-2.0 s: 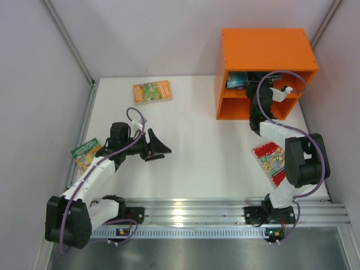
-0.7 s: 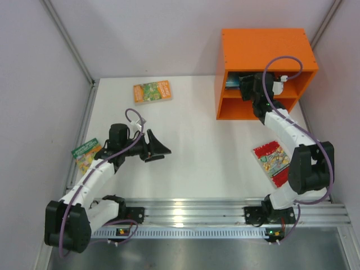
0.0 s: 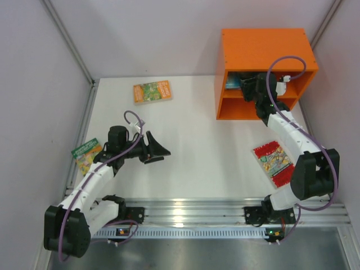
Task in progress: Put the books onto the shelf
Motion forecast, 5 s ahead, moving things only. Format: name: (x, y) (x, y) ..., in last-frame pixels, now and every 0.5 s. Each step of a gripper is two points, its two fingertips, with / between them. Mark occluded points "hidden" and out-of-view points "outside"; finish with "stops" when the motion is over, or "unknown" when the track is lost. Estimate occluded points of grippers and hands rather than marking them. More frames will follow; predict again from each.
red book: (276, 164) (276, 164) (276, 164) (276, 164) (276, 164) (276, 164) (276, 164) (276, 164) (270, 162) (252, 157) (233, 153)
robot's right gripper: (241, 79)/(242, 87) (240, 84)/(241, 89) (239, 84)/(240, 87) (239, 82)/(239, 85) (241, 78)/(244, 86) (253, 114)/(262, 129) (293, 151)/(297, 170) (302, 158)/(304, 178) (297, 158)/(301, 176) (265, 150)/(273, 163) (240, 150)/(250, 158)

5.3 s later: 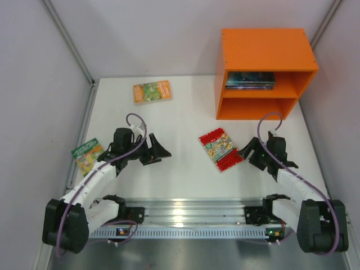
red book: (221, 150) (207, 154) (190, 159) (189, 160) (189, 160) (189, 160) (189, 160) (191, 160) (192, 160) (195, 162) (212, 152)
robot's left gripper: (161, 159)/(170, 154) (163, 158)/(172, 153) (160, 160)/(170, 156) (164, 167)/(173, 163) (171, 161)/(173, 160) (176, 159)/(177, 159) (176, 160)/(177, 159) (178, 160)/(178, 160) (178, 161)/(179, 160) (179, 161)/(179, 160) (169, 158)/(177, 153)
robot's right gripper: (238, 153)/(249, 161) (223, 143)/(232, 146) (196, 162)/(200, 162) (196, 166)/(200, 167) (197, 164)/(204, 166) (193, 158)/(203, 163) (194, 165)/(199, 168) (192, 164)/(196, 167) (198, 159)/(201, 163) (198, 161)/(199, 161) (217, 154)/(218, 156)

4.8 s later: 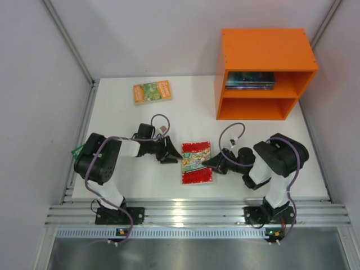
red book: (197, 163) (229, 140) (241, 131) (253, 121) (259, 112) (253, 105) (246, 103) (243, 104) stops
robot's left gripper: (177, 161)/(181, 157) (165, 157)/(174, 153) (162, 162)/(171, 159) (163, 161)/(172, 157) (164, 160)/(173, 157) (165, 160)/(173, 157) (166, 161)/(174, 158) stops
robot's right gripper: (203, 162)/(204, 163) (235, 142)/(235, 143) (252, 133)/(253, 135) (261, 124)/(261, 126) (264, 113)/(263, 115) (253, 105)/(252, 107) (244, 102)/(244, 104) (240, 105)/(240, 108) (232, 104)/(232, 110) (228, 105)/(228, 112) (224, 105)/(225, 111)

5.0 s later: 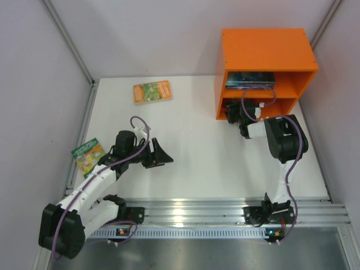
green book: (93, 160) (93, 160) (93, 160) (93, 160) (93, 160) (93, 160) (93, 160) (93, 160) (95, 156) (106, 146) (123, 134)
robot's left gripper: (165, 163)/(173, 160) (164, 162)/(172, 158) (164, 162)/(172, 158) (164, 162)/(173, 158) (166, 162)/(175, 158) (169, 162)/(179, 158) (144, 124)/(156, 117) (83, 152)/(88, 135) (81, 177)/(82, 161) (101, 145)/(104, 136) (123, 141)/(128, 134)
robot's right gripper: (224, 105)/(225, 112) (224, 108)/(225, 115) (232, 111)/(233, 118) (243, 111)/(243, 117) (245, 109)/(245, 113) (244, 108)/(244, 113) (243, 115)/(245, 123) (233, 136)/(238, 141) (234, 135)/(238, 139) (229, 141)/(235, 145) (202, 140)/(208, 142)

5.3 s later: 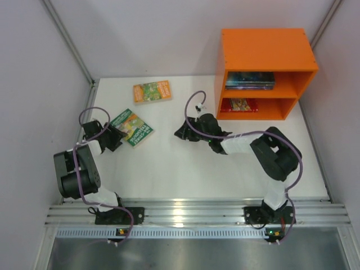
green book: (132, 128) (132, 128) (134, 127) (159, 140) (176, 155) (186, 167) (186, 167) (194, 166) stops
robot's left gripper: (121, 143)/(126, 135) (121, 142)/(124, 135) (126, 140)/(128, 135) (147, 149)/(150, 146) (167, 171)/(172, 168) (165, 169)/(172, 166) (171, 167)/(175, 165) (180, 164)/(180, 164) stops
robot's right gripper: (175, 134)/(182, 134) (156, 125)/(162, 126) (149, 130)/(153, 129) (174, 148)/(176, 147) (199, 177)/(202, 177) (208, 175)/(216, 174) (204, 171)/(212, 170) (200, 168)/(211, 168) (199, 166)/(206, 168) (199, 169)/(204, 171) (196, 168)/(200, 170)

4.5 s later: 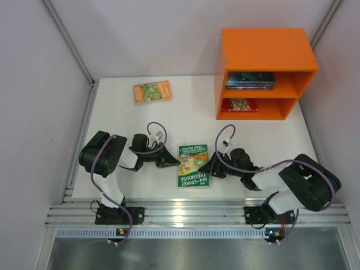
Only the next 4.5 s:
green book: (193, 166) (194, 166) (195, 165) (198, 163) (216, 154) (233, 145) (248, 133) (262, 117) (259, 108) (251, 104)
robot's left gripper: (180, 163)/(180, 163) (180, 163)/(180, 163) (180, 163)/(180, 163) (180, 163)/(181, 163) (173, 158)/(178, 156) (168, 164)/(174, 161) (169, 164)/(174, 161) (170, 163)/(175, 160) stops
robot's right gripper: (199, 169)/(204, 171) (196, 168)/(200, 170) (198, 165)/(201, 168) (200, 165)/(202, 166) (218, 152)/(218, 154) (240, 143)/(241, 145) (251, 136)/(251, 138) (264, 120)/(263, 123) (262, 110)/(261, 113) (250, 104)/(250, 107)

